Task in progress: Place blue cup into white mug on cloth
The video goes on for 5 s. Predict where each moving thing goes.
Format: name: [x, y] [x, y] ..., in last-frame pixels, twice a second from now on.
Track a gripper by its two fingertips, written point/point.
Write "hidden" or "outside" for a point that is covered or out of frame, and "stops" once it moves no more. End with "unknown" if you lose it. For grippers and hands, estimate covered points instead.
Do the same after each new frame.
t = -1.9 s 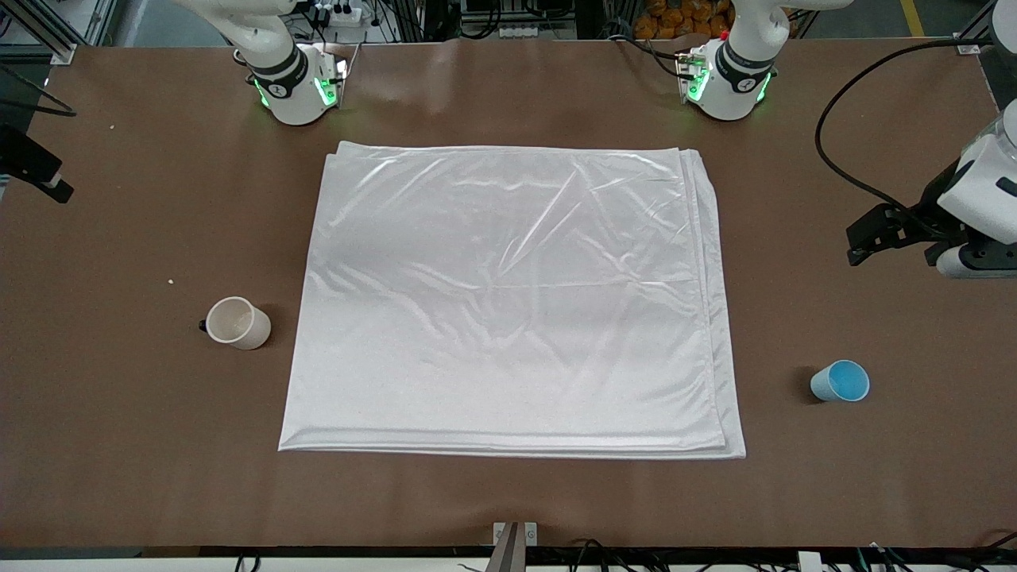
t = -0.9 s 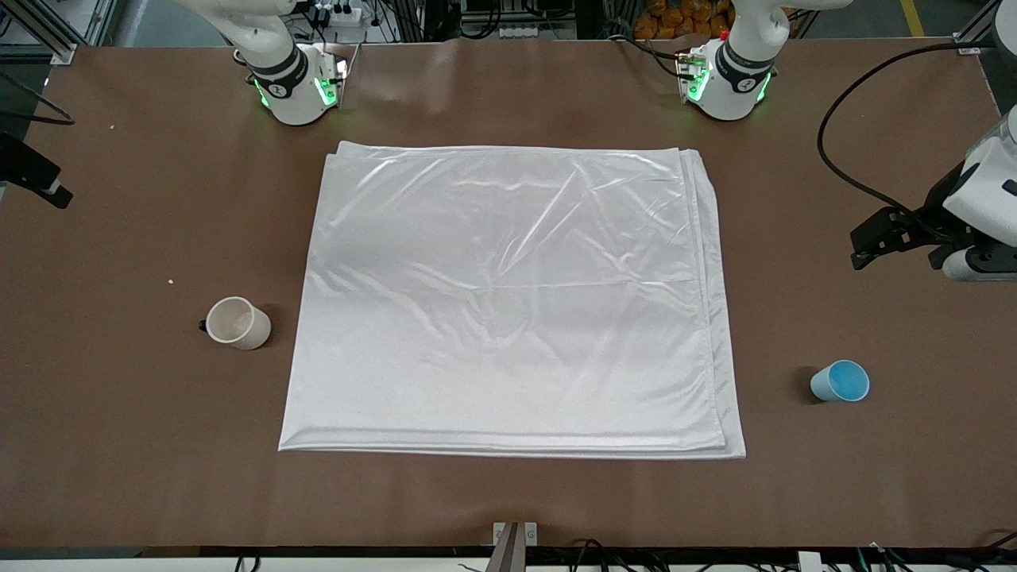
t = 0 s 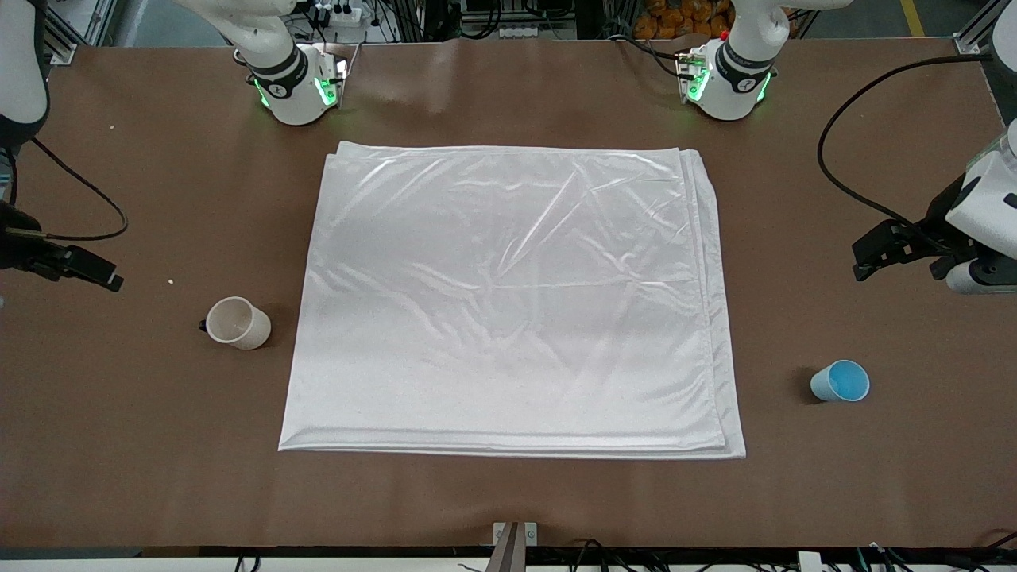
robot's left gripper: [859, 276]/[930, 274] [871, 293]/[938, 289] [869, 321]/[932, 314] [865, 350]/[921, 344] [836, 373]/[887, 368] [820, 384]/[869, 379] [814, 388]/[859, 383] [810, 387]/[854, 382] [808, 386]/[850, 380] [807, 385]/[847, 379] [806, 384]/[826, 381]
robot's right gripper: [62, 275]/[116, 285] [90, 297]/[141, 307] [113, 319]/[160, 326] [94, 329]/[146, 317] [106, 337]/[153, 308] [132, 345]/[162, 303] [148, 349]/[169, 305] [168, 353]/[181, 310] [184, 351]/[192, 310] [198, 350]/[205, 309] [206, 344]/[211, 308]

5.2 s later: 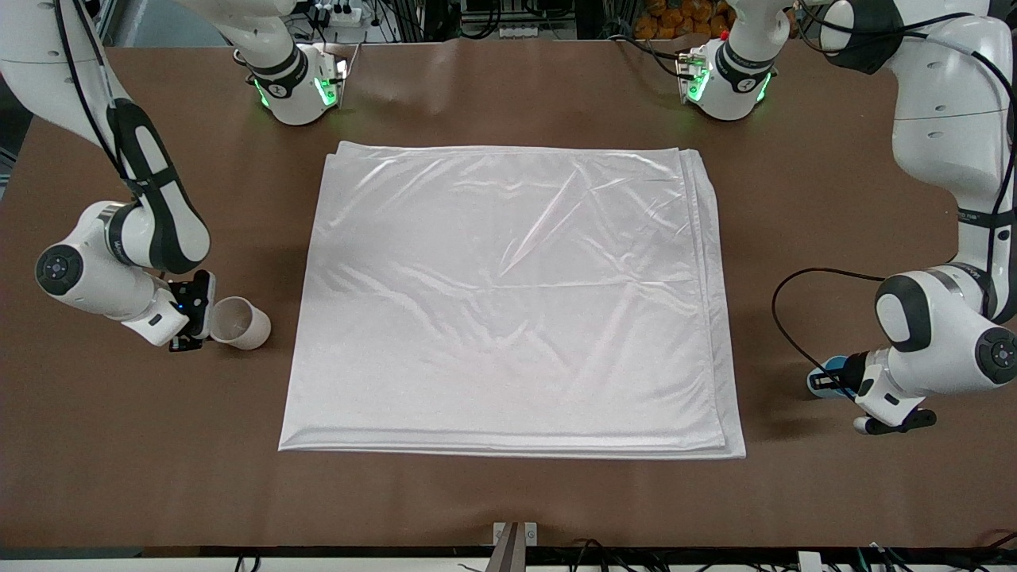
white mug with black handle: [237, 323] [235, 323] [240, 322] [290, 320] [364, 317] [427, 305] [465, 295] [483, 285] stops
blue cup: [836, 378] [834, 380] [829, 373] [809, 357] [776, 339] [736, 326] [734, 325] [733, 324] [728, 323] [720, 321] hidden
robot's left gripper: [812, 383]/[818, 382] [816, 385]/[818, 385] [810, 378]/[811, 378] [804, 360]/[806, 360] [753, 344]/[755, 344] [709, 334]/[711, 334] [708, 334]/[710, 333] [706, 333]/[708, 333] [703, 333]/[705, 333] [684, 328]/[686, 327] [638, 309]/[640, 309]
robot's right gripper: [207, 339]/[211, 314] [207, 332]/[208, 324] [208, 331]/[209, 323] [250, 338]/[251, 328] [334, 324]/[336, 315] [393, 309]/[396, 300] [435, 295]/[438, 287] [449, 285]/[451, 277] [457, 289]/[458, 281] [457, 299]/[464, 267] [453, 293]/[461, 255]

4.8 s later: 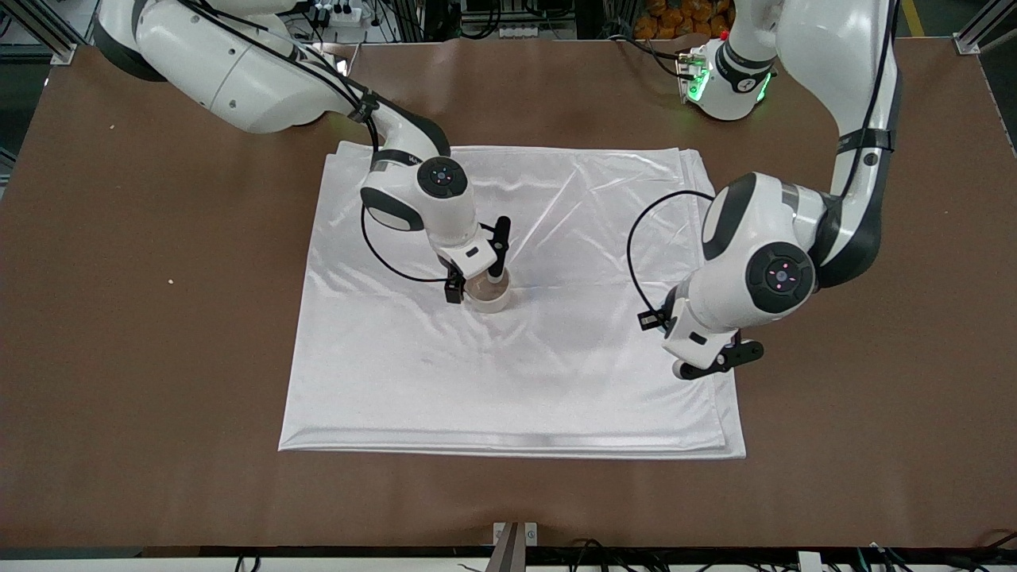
blue cup: hidden hidden [582, 254] [559, 249] [531, 249] [509, 256] [494, 264] [489, 269] [486, 274] [486, 278] [486, 282]
robot's left gripper: [657, 318]/[659, 317] [609, 293]/[611, 293] [563, 264]/[566, 263] [529, 253]/[531, 252] [505, 254]/[508, 253] [479, 248]/[481, 248] [483, 265]/[485, 265] [478, 268]/[480, 267] [467, 270]/[469, 270] [471, 274]/[473, 273] [473, 281]/[475, 281]
robot's right gripper: [458, 298]/[466, 260] [447, 291]/[457, 253] [420, 290]/[438, 250] [354, 290]/[384, 249] [259, 289]/[303, 248] [184, 288]/[241, 251] [146, 281]/[205, 249] [101, 273]/[163, 249] [84, 264]/[146, 246] [101, 257]/[158, 240] [74, 254]/[136, 244]

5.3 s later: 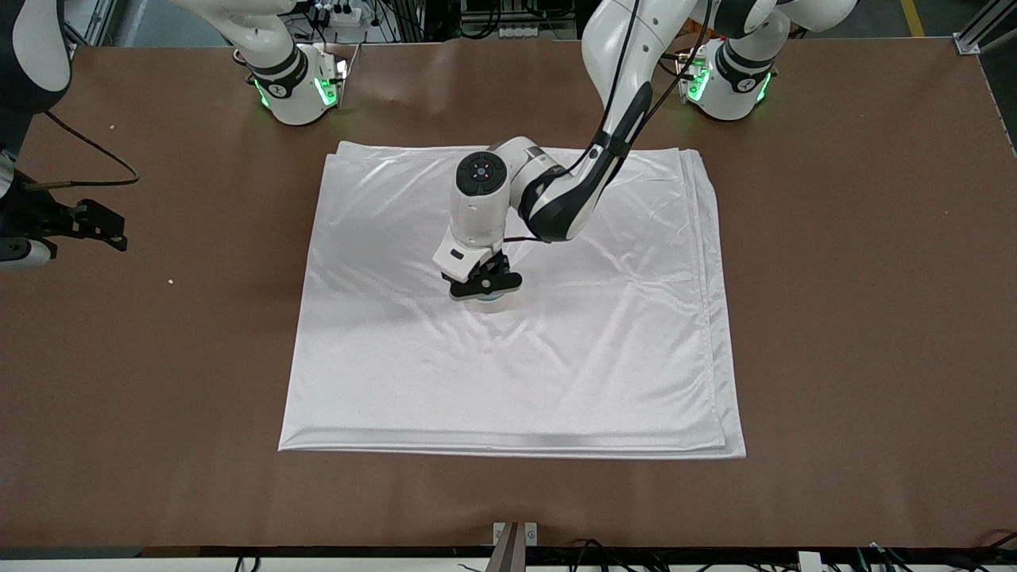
robot's left gripper: [472, 286]/[474, 286] [471, 286]/[473, 286] [471, 286]/[473, 285] [470, 285]/[472, 285] [473, 282]/[475, 281] [471, 279]/[478, 278] [467, 280]/[482, 277] [468, 279]/[483, 275] [490, 281]/[507, 276] [565, 298]/[584, 292] [689, 328]/[709, 321]
robot's right gripper: [57, 252]/[122, 245] [52, 249]/[115, 245] [49, 248]/[113, 243] [39, 245]/[104, 242] [32, 245]/[99, 242] [32, 246]/[99, 242] [32, 246]/[99, 242] [28, 246]/[96, 242] [26, 244]/[93, 243] [21, 238]/[88, 237] [40, 221]/[107, 222]

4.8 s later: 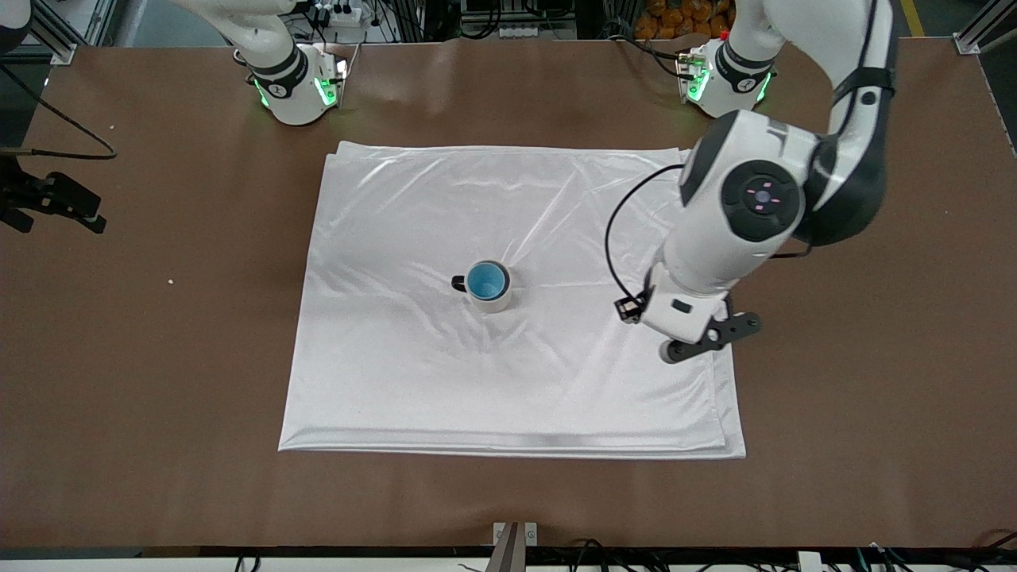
robot's left gripper: [635, 318]/[654, 311] [778, 340]/[799, 335] [841, 342]/[865, 340] [847, 340]/[873, 341] [859, 333]/[887, 337] [860, 331]/[891, 337] [859, 330]/[893, 337] [858, 330]/[893, 337] [857, 330]/[893, 337] [889, 266]/[938, 269] [875, 255]/[939, 256]
robot's right gripper: [33, 226]/[100, 227] [38, 219]/[105, 221] [26, 209]/[95, 212] [21, 205]/[92, 207] [22, 204]/[95, 204] [15, 197]/[89, 198] [18, 195]/[92, 195] [7, 192]/[82, 193] outside/[74, 193] outside/[68, 195] outside/[67, 194]

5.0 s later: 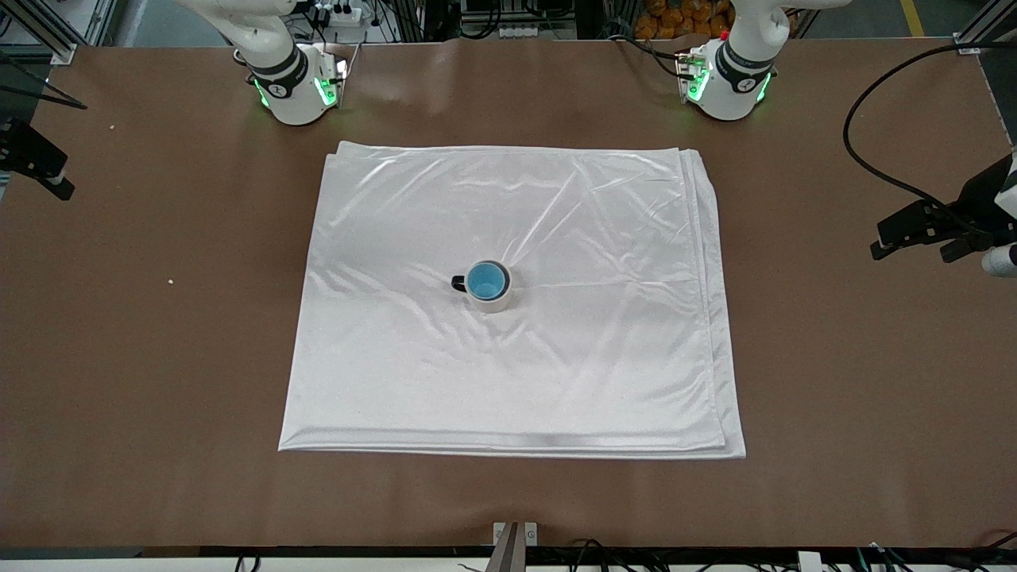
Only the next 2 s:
robot's left gripper: [875, 255]/[939, 256] [879, 232]/[946, 229] [887, 233]/[953, 231] stops

